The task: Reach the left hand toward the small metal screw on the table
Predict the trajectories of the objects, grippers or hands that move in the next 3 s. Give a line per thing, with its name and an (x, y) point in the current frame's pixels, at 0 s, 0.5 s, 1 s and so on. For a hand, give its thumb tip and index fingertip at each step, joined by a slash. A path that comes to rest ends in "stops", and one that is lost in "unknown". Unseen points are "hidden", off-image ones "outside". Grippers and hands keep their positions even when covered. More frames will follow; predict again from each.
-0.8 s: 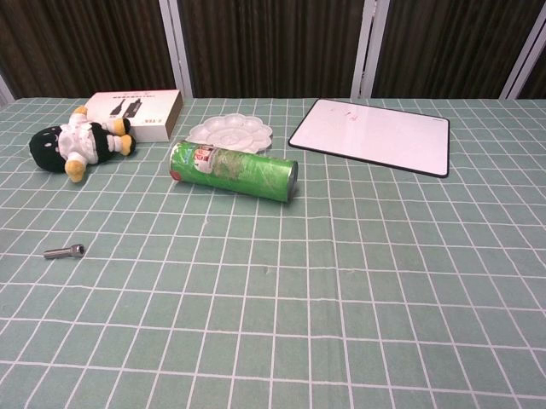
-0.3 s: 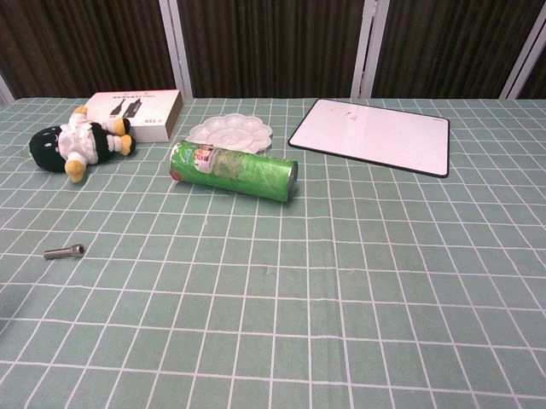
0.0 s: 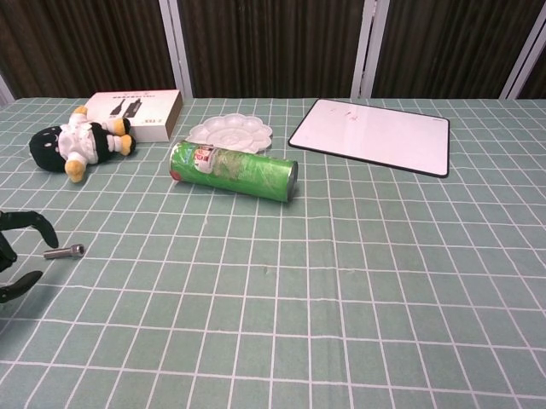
small metal screw: (66, 252) (66, 252) (66, 252) (65, 251) (68, 243) (78, 238) (81, 238)
left robot hand: (41, 273)/(55, 246) (43, 268)/(54, 246) (50, 262)/(56, 247) (52, 257)/(55, 247) (54, 245)/(55, 236) (69, 239)/(70, 226) (62, 233)/(78, 191)

